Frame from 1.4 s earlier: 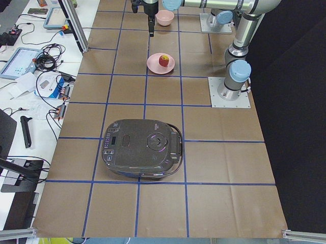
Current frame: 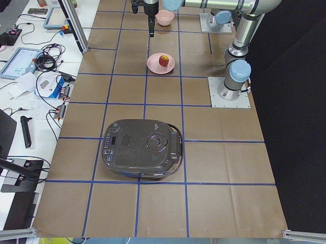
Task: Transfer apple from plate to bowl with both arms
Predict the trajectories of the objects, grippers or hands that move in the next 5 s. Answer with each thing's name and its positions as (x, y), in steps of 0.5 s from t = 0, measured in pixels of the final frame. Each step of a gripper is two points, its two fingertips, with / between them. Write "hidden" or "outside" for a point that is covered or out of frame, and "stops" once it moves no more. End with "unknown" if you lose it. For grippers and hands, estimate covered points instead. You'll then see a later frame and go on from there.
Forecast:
red-yellow apple: (164, 61) (164, 61) (164, 61) (164, 61) (164, 61) (164, 61) (164, 61) (164, 60) (165, 59) (165, 58) (164, 46)
pink bowl: (165, 18) (165, 18) (165, 18) hidden hidden hidden hidden hidden hidden (163, 34) (163, 34)
left gripper: (152, 37)/(152, 30) (154, 40)/(153, 33) (155, 43)/(155, 36) (158, 48)/(157, 42) (161, 55)/(160, 48) (163, 61)/(162, 54) (162, 63)/(162, 57) (161, 62)/(162, 56) (161, 61)/(162, 55) (160, 59)/(162, 54) (160, 48)/(161, 43)

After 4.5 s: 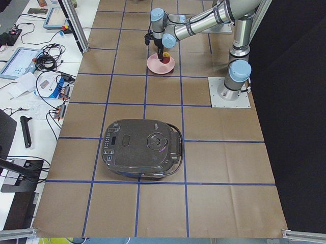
red-yellow apple: (165, 58) (164, 46) (163, 37) (164, 34) (164, 31) (164, 32) stops
left gripper: (160, 59)/(162, 54) (160, 48)/(161, 43) (160, 39)/(161, 34) (161, 36)/(162, 31) (163, 33)/(163, 28) (161, 31)/(162, 26) (159, 29)/(161, 24) (155, 28)/(157, 23) (153, 29)/(154, 23) (155, 32)/(155, 26) (155, 34)/(156, 28)

